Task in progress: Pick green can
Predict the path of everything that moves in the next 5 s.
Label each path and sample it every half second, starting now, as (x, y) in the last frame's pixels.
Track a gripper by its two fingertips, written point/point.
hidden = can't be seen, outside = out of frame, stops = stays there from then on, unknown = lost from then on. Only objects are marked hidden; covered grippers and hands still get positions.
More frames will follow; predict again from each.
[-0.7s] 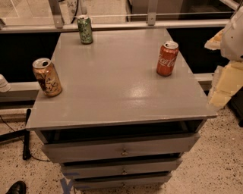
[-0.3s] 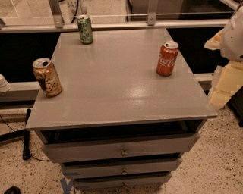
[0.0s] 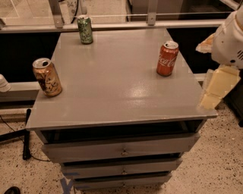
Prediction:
robot gripper: (200, 109)/(197, 49) (174, 95)/(180, 41) (142, 74)/(157, 26) (126, 66)/(145, 21) (115, 55)/(135, 17) (105, 42)/(125, 13) (99, 39)/(118, 15) (95, 40)/(112, 18) (89, 38)/(107, 18) (83, 36)/(100, 16) (76, 34)/(91, 16)

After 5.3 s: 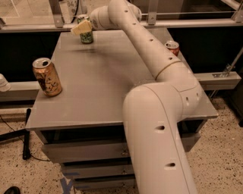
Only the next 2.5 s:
green can: (85, 30) (85, 30) (84, 30) (85, 30) (90, 30) (100, 27)
robot gripper: (72, 32)/(86, 16) (67, 31)/(79, 16) (69, 28)/(77, 17) (75, 26)/(78, 18) (80, 24)/(84, 17) (91, 21)/(95, 13)

